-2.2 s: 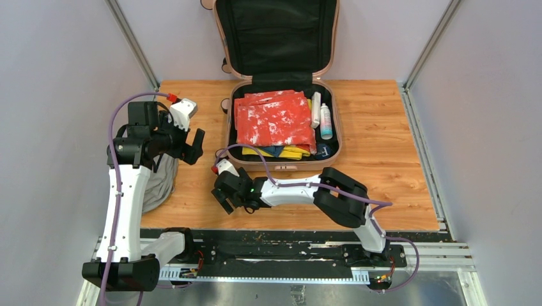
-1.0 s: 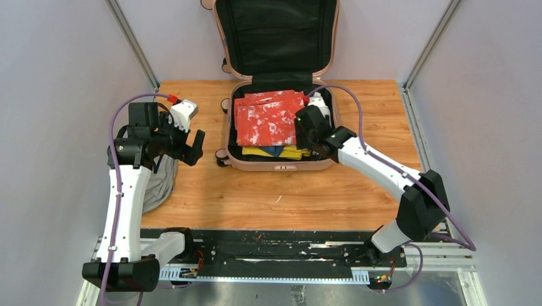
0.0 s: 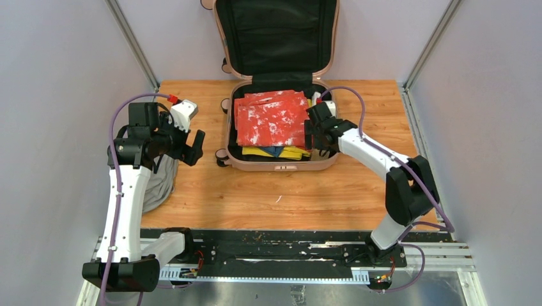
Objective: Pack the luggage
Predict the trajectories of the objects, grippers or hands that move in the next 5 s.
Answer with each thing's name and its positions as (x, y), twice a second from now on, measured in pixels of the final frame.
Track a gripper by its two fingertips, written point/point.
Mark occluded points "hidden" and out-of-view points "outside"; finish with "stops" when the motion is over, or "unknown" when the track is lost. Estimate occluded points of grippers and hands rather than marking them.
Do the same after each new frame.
pink hard-shell suitcase: (279, 88) (279, 88) (279, 88) (279, 87) (278, 93) (277, 109) (277, 118) (278, 118) (279, 118) (267, 123) (252, 128)
robot's left gripper: (180, 140)/(203, 153) (180, 141)/(203, 154) (192, 161)/(212, 171) (200, 166)/(218, 173) (199, 163)/(218, 169) (187, 157)/(208, 164) (168, 156)/(192, 167) (167, 147)/(192, 159) (192, 145)/(212, 161) (181, 140)/(204, 153) (164, 150)/(189, 160)
robot's right gripper: (313, 145)/(333, 144) (325, 111)/(347, 114) (331, 48)/(349, 51) (325, 33)/(341, 34) (332, 34)/(334, 33) (337, 74)/(341, 74) (353, 119)/(366, 127) (344, 105)/(353, 113) (333, 110)/(338, 116) (307, 155)/(312, 158) (336, 103)/(344, 111)

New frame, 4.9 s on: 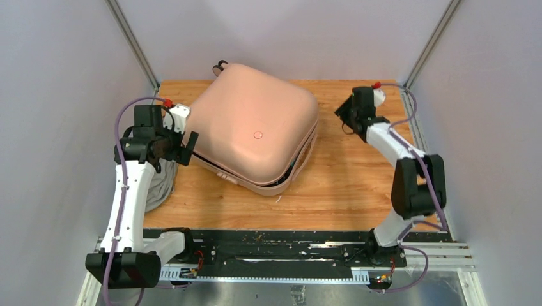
pink hard-shell suitcase: (252, 128) (253, 127) (255, 124) (260, 119) (256, 118) (254, 121) (253, 127) (248, 130) stops
robot's left gripper: (164, 146)/(190, 156) (165, 164)/(189, 173) (173, 133)/(195, 144) (177, 126)/(200, 135) (172, 153)/(196, 158) (176, 154)/(200, 153) (178, 134)/(200, 134) (171, 116)/(194, 119) (161, 130)/(184, 136) (162, 156)/(184, 161) (163, 162)/(174, 162)
robot's right gripper: (337, 112)/(345, 119) (304, 94)/(311, 99) (316, 121)/(322, 124) (318, 129)/(325, 132) (321, 86)/(330, 92) (297, 90)/(304, 95) (302, 116)/(306, 120) (296, 147)/(305, 151) (300, 160)/(311, 162) (303, 173)/(312, 175) (299, 173)/(308, 175)

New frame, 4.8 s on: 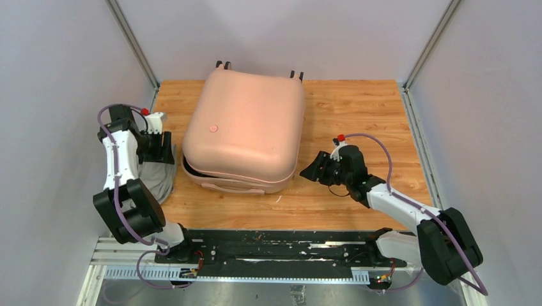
pink hard-shell suitcase: (244, 131) (244, 131) (252, 127) (261, 123) (262, 119) stops
robot's left gripper: (162, 161)/(175, 162) (170, 167)/(179, 166) (175, 166)/(186, 166) (189, 149)/(199, 150) (190, 145)/(204, 147) (172, 131)/(195, 141) (187, 143)/(206, 156) stops
robot's right gripper: (301, 173)/(309, 176) (297, 173)/(305, 176) (291, 175)/(298, 177) (281, 181)/(288, 183) (289, 166)/(296, 170) (295, 166)/(306, 168) (313, 159)/(326, 160) (306, 152)/(313, 151) (307, 155)/(311, 153) (308, 158)/(312, 157) (311, 158)/(311, 158)

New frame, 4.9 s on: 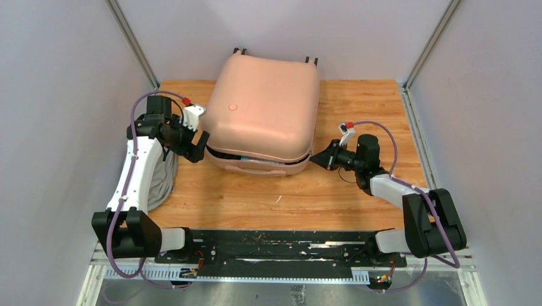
robot's left gripper: (185, 145)/(204, 157) (194, 151)/(207, 160) (217, 169)/(220, 186) (230, 162)/(229, 178) (235, 159)/(234, 170) (241, 166)/(239, 180) (243, 166)/(242, 178) (242, 169)/(242, 170) (244, 173)/(244, 174) (253, 176)/(253, 189) (217, 150)/(222, 167)
robot's right gripper: (310, 158)/(310, 158) (310, 160)/(310, 160) (308, 164)/(308, 164) (309, 163)/(309, 163) (309, 164)/(309, 164) (309, 164)/(309, 164) (309, 165)/(309, 165) (308, 165)/(308, 165) (294, 176)/(294, 176) (293, 178)/(297, 178) (328, 153)/(340, 158)

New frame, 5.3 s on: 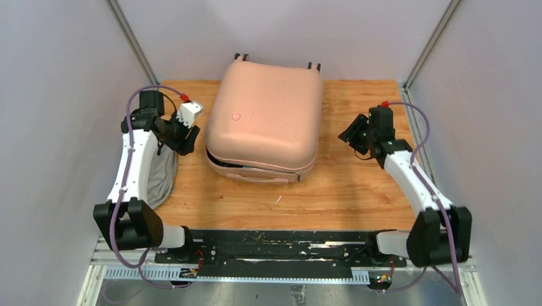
pink hard-shell suitcase: (264, 121) (261, 121) (253, 118) (253, 118) (253, 118) (253, 118) (253, 118) (253, 118) (254, 118) (258, 119) (258, 119)
robot's left gripper: (185, 141)/(195, 150) (180, 146)/(193, 150) (194, 167)/(205, 174) (192, 167)/(204, 175) (183, 164)/(197, 170) (185, 163)/(200, 168) (195, 162)/(206, 166) (200, 165)/(210, 169) (203, 166)/(212, 170) (214, 169)/(222, 175) (209, 157)/(218, 168)
robot's right gripper: (340, 136)/(350, 143) (316, 108)/(324, 113) (301, 94)/(314, 100) (324, 137)/(339, 142) (300, 162)/(310, 161) (300, 158)/(304, 157) (300, 159)/(300, 159) (290, 166)/(290, 166) (273, 169)/(273, 169) (248, 180)/(248, 180) (280, 170)/(293, 171)

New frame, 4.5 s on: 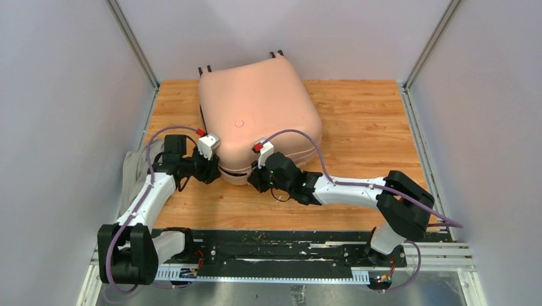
pink hard-shell suitcase: (258, 119) (258, 119) (258, 119) (259, 119) (264, 116) (264, 116) (264, 116) (265, 116) (282, 120) (283, 114) (277, 113)
robot's left gripper: (214, 169)/(222, 175) (206, 155)/(216, 166) (190, 149)/(204, 161) (185, 145)/(200, 157) (173, 128)/(193, 143) (172, 110)/(193, 121) (173, 119)/(194, 130) (171, 118)/(192, 131) (175, 120)/(193, 137) (200, 104)/(209, 128) (216, 107)/(218, 131)
robot's right gripper: (247, 180)/(248, 180) (281, 171)/(295, 172) (285, 169)/(296, 174) (293, 167)/(293, 167) (346, 157)/(346, 157) (313, 156)/(320, 160) (295, 161)/(301, 166) (300, 166)/(300, 166) (342, 149)/(342, 149) (339, 129)/(344, 131) (330, 130)/(335, 133)

